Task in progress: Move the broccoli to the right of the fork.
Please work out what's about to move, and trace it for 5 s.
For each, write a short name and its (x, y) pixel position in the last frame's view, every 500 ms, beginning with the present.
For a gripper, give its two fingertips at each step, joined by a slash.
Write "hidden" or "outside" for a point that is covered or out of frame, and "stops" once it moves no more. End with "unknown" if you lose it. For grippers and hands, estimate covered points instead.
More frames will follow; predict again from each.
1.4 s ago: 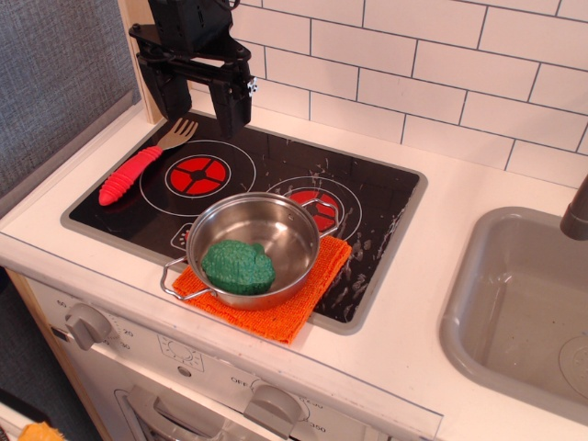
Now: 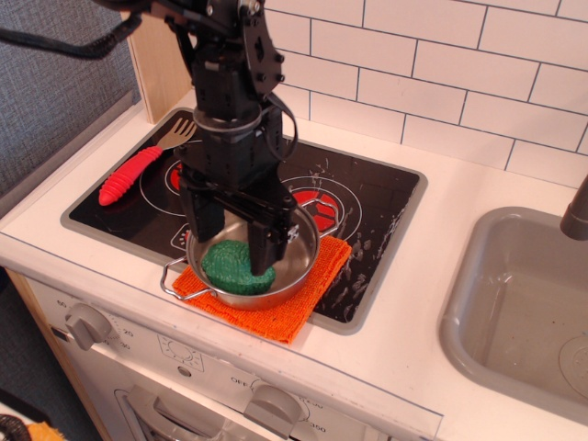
green toy broccoli: (238, 267) (236, 270) (235, 273) (247, 196) (227, 133) (187, 130) (190, 135) (197, 139) (200, 140) stops
black robot gripper: (208, 239)/(262, 273) (208, 254)/(260, 285) (209, 259)/(260, 289) (217, 183)/(267, 204) (196, 121)/(245, 135) (156, 119)/(204, 131) (163, 126)/(207, 136) (171, 129)/(214, 140) (169, 110)/(217, 124) (166, 86)/(218, 104) (164, 72)/(220, 92)

